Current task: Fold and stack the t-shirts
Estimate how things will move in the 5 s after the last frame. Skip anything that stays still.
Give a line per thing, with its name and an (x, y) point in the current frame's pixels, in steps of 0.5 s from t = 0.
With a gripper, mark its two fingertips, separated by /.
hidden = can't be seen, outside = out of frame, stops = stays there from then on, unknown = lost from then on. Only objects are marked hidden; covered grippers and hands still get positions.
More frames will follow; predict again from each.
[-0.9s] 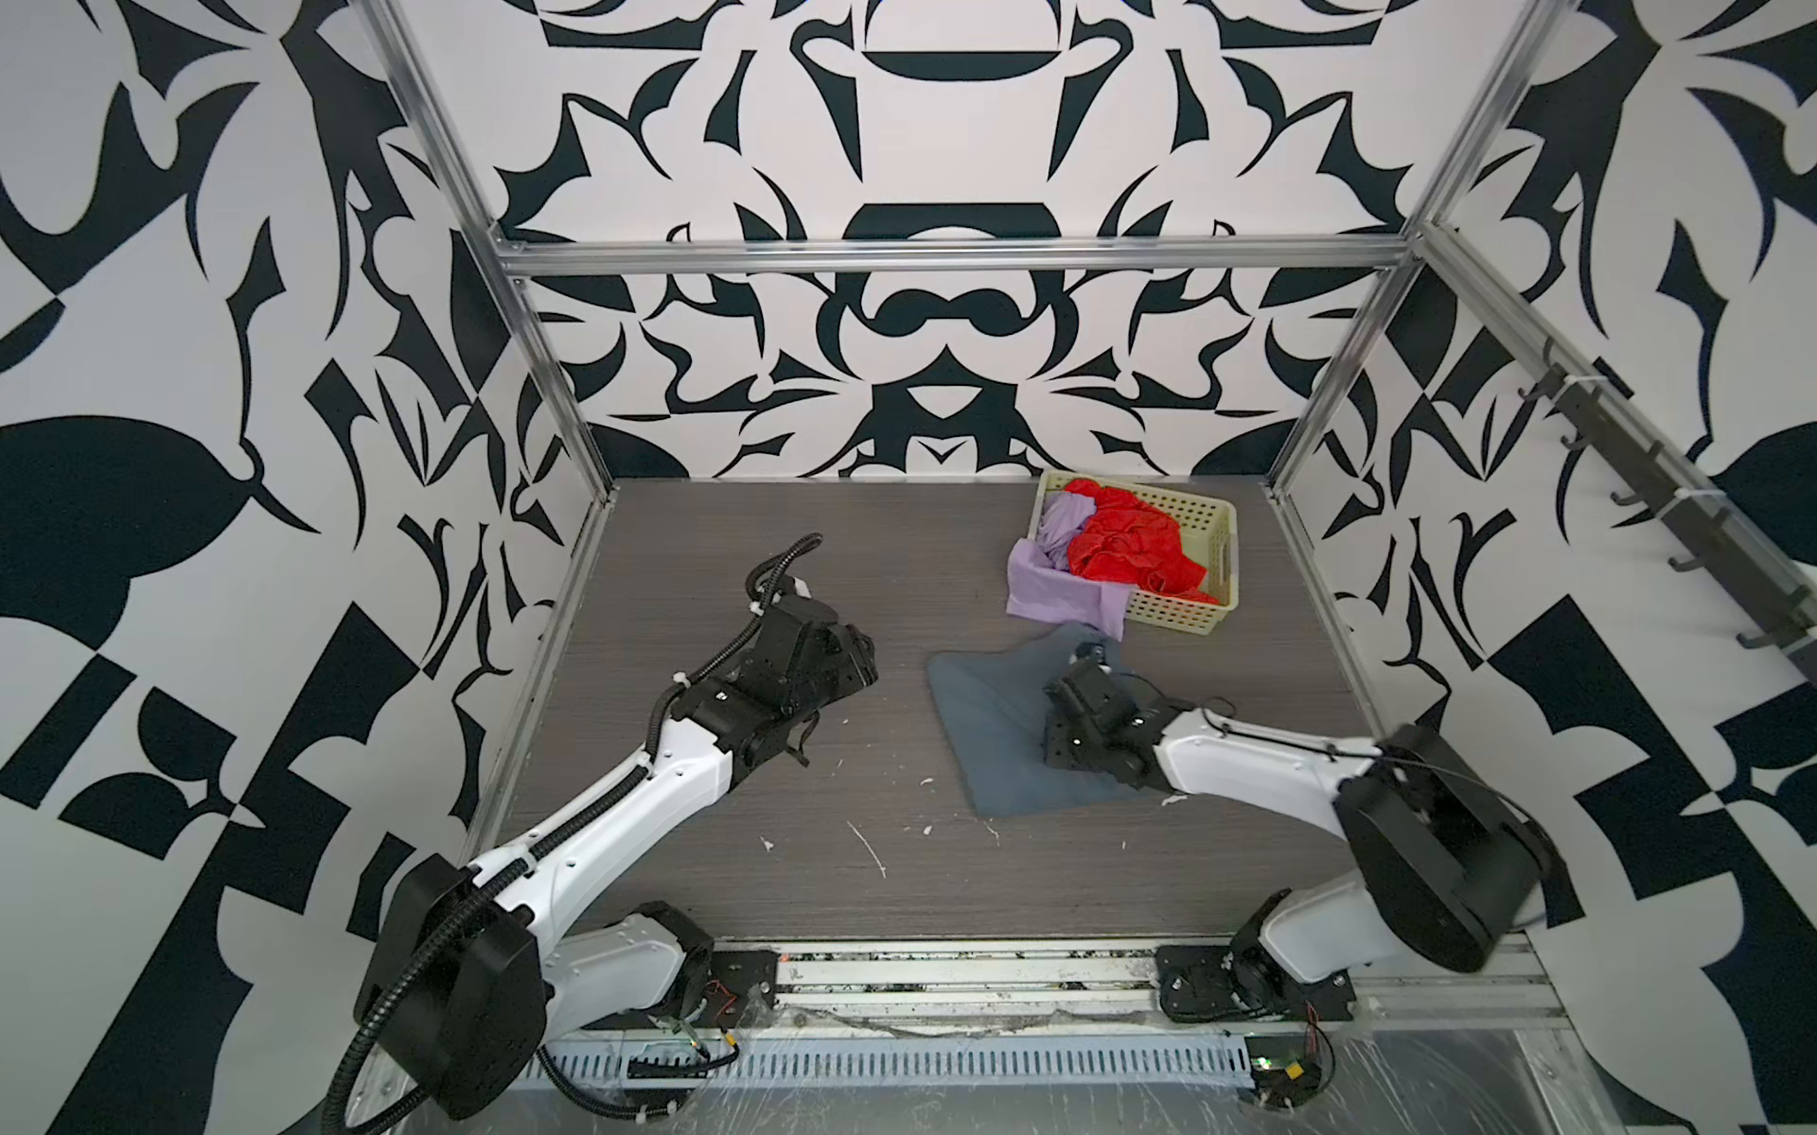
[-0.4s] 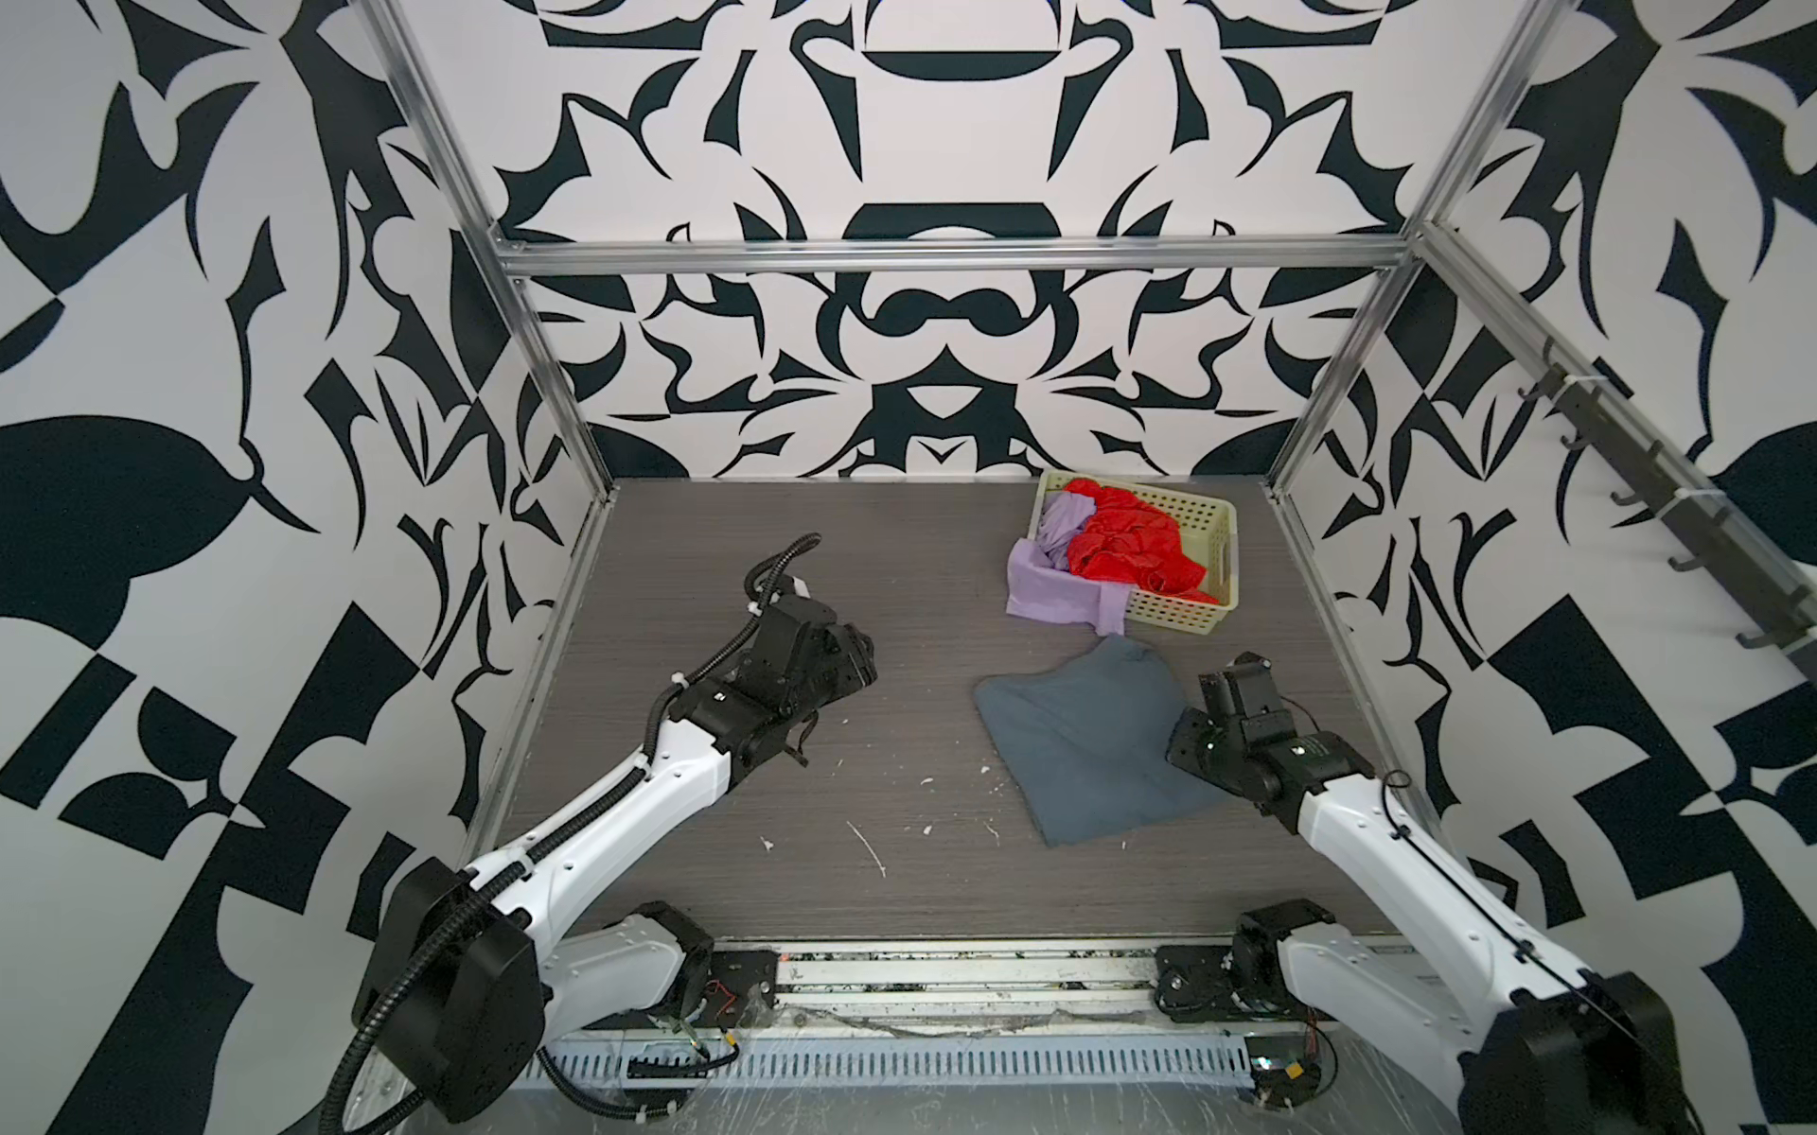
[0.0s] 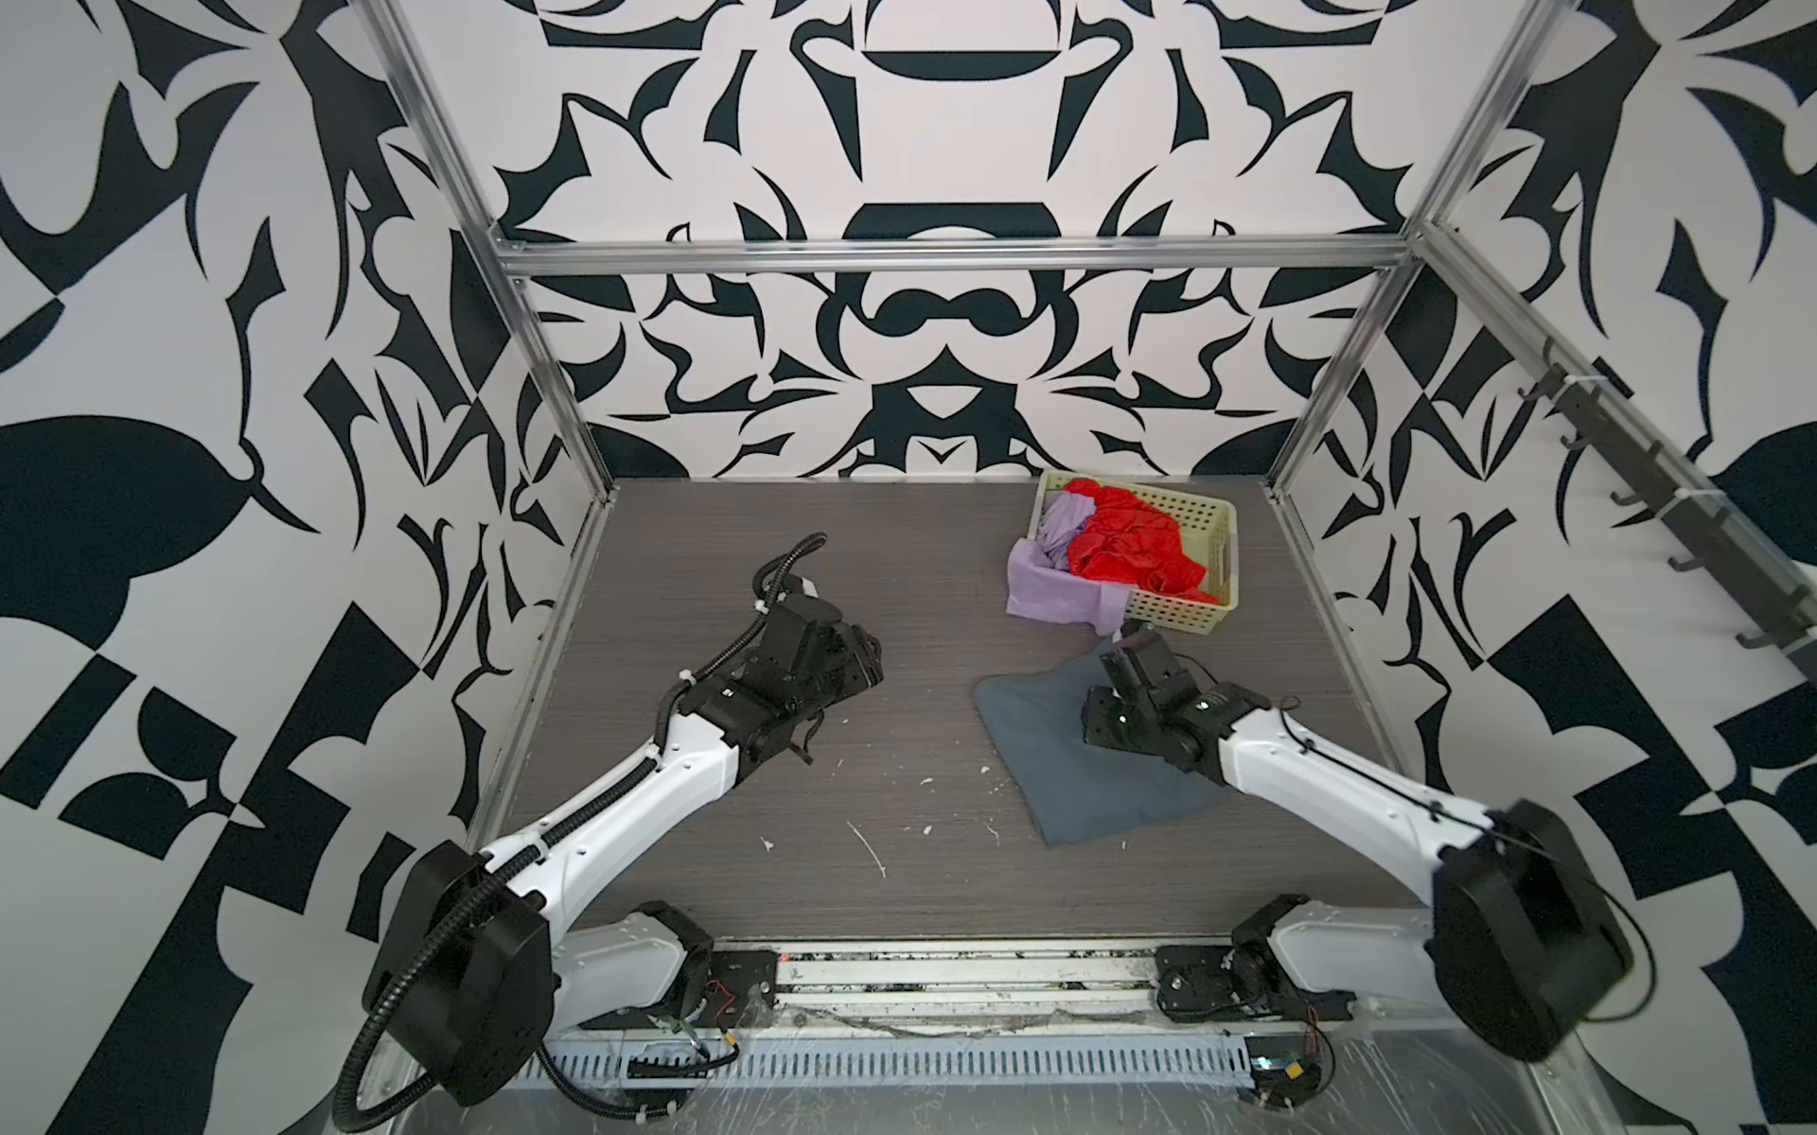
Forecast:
folded grey-blue t-shirt: (1096, 741) (1139, 732) (1218, 704) (1258, 702) (1278, 701) stops
robot's left gripper: (837, 663)/(877, 645) (837, 663)/(877, 644) (832, 663)/(872, 644) (823, 661)/(863, 641) (822, 660)/(862, 640) (811, 651)/(859, 631) (685, 613)/(756, 584) (617, 696)/(688, 662) (617, 676)/(687, 645) (632, 658)/(701, 635) (633, 656)/(702, 633)
robot's right gripper: (1086, 716)/(1115, 721) (1128, 709)/(1154, 720) (1209, 681)/(1230, 697) (1257, 675)/(1277, 693) (1275, 676)/(1295, 696) (1279, 611)/(1320, 646) (1155, 636)/(1227, 643) (1178, 656)/(1251, 665) (1161, 656)/(1231, 663) (1146, 653)/(1214, 654) (1144, 653)/(1212, 654)

